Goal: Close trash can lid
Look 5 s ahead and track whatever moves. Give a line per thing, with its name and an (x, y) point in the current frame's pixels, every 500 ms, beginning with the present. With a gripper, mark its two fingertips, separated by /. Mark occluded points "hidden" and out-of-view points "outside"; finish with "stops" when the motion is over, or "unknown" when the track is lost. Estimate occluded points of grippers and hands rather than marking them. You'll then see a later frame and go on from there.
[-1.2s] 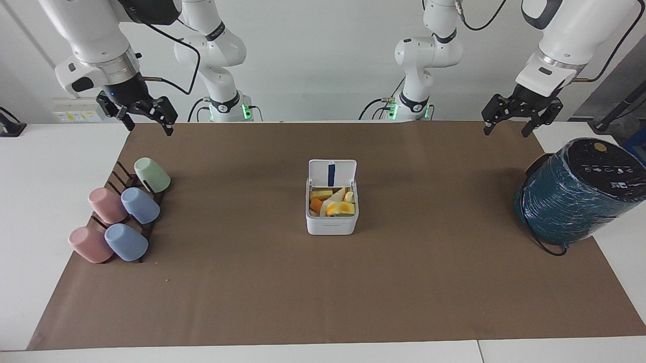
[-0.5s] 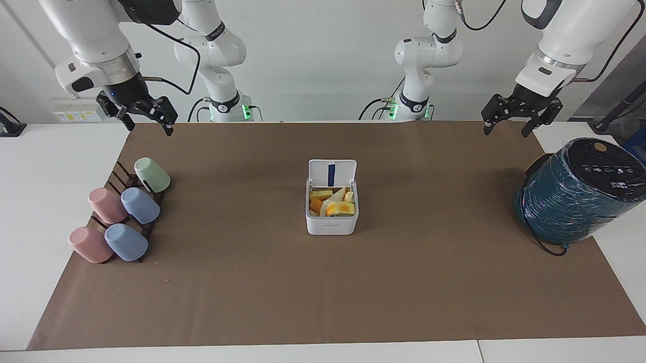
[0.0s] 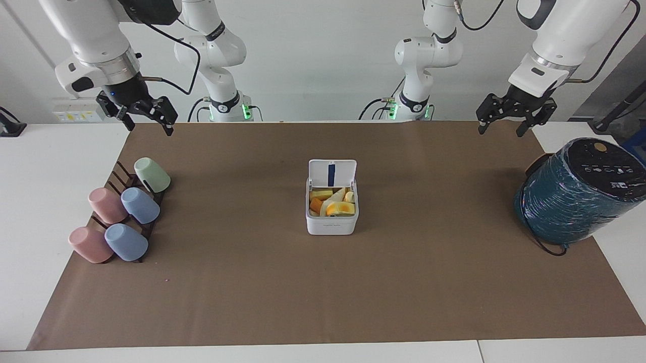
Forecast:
white trash can lid: (332, 173) (332, 173) (332, 173) (332, 174) (332, 179) (331, 190) (331, 196) stops
robot's left gripper: (458, 134)/(494, 137) (403, 138)/(438, 144) (358, 142)/(382, 147) (347, 152)/(347, 152) (339, 179)/(339, 179) (336, 199)/(336, 199) (334, 207)/(334, 207) (330, 205)/(331, 206) (328, 202)/(328, 202) (352, 189)/(354, 189) (409, 178)/(436, 179)

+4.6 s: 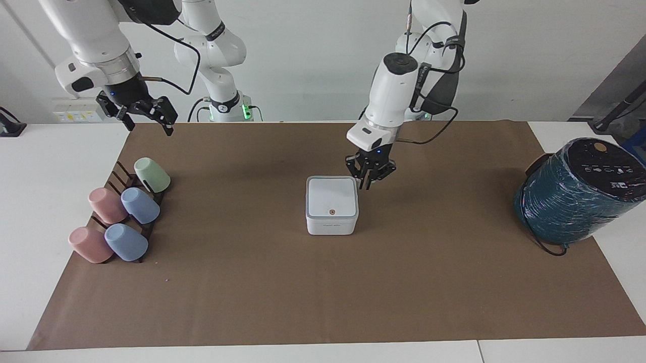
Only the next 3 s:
robot's left gripper: (362, 187)/(368, 187) (422, 172)/(454, 174) (474, 149)/(509, 149) (511, 132)/(547, 132) (499, 134)/(534, 134) (493, 130)/(528, 131) (492, 130)/(527, 131)

